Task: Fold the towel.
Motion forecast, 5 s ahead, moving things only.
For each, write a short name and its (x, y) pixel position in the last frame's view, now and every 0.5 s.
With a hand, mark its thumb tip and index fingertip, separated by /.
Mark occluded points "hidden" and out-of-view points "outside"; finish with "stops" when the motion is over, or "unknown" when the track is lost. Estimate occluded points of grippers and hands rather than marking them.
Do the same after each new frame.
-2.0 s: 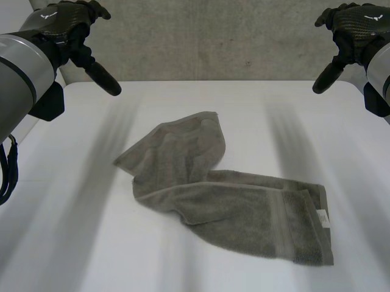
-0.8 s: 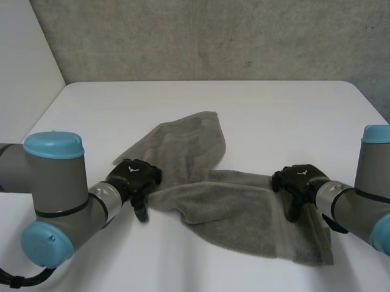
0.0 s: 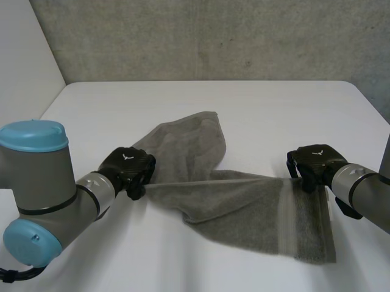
grey towel: (230, 191) (241, 178) (247, 174) (249, 175) (244, 163) (170, 28) (194, 136) (210, 138) (210, 149) (213, 155) (213, 158)
left hand: (136, 196)/(148, 179) (150, 166)/(163, 150) (151, 159)/(164, 143) (146, 162)/(159, 146) (141, 165)/(154, 149) outside (104, 176)/(116, 156) (90, 163)/(101, 143) (97, 188)/(110, 168) (71, 185)/(87, 161) (91, 157)/(108, 134)
right hand: (307, 190)/(295, 176) (307, 148)/(293, 134) (311, 139)/(298, 125) (319, 145)/(305, 132) (325, 150)/(312, 138) outside (299, 160)/(285, 140) (339, 158)/(329, 141) (337, 168)/(326, 152) (365, 165)/(347, 146) (335, 141)/(317, 123)

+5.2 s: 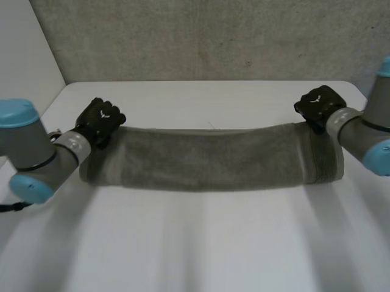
grey towel: (213, 158) (212, 156) (212, 156) (212, 156) (256, 158) (219, 161) (221, 161) (210, 157) (193, 154) (191, 159) (191, 159)
left hand: (104, 145)/(122, 122) (111, 141)/(128, 100) (99, 158)/(116, 104) (103, 181)/(117, 126) (101, 179)/(113, 122) (101, 178)/(113, 120) (104, 178)/(116, 121) (108, 171)/(121, 112) (112, 145)/(124, 81) (140, 139)/(146, 77) (181, 166)/(185, 113)
right hand: (317, 131)/(300, 113) (307, 130)/(291, 100) (315, 159)/(295, 117) (326, 182)/(313, 152) (389, 143)/(380, 123) (185, 163)/(170, 141) (235, 169)/(218, 140) (242, 175)/(225, 148) (187, 146)/(166, 122) (197, 154)/(176, 121) (218, 160)/(209, 114)

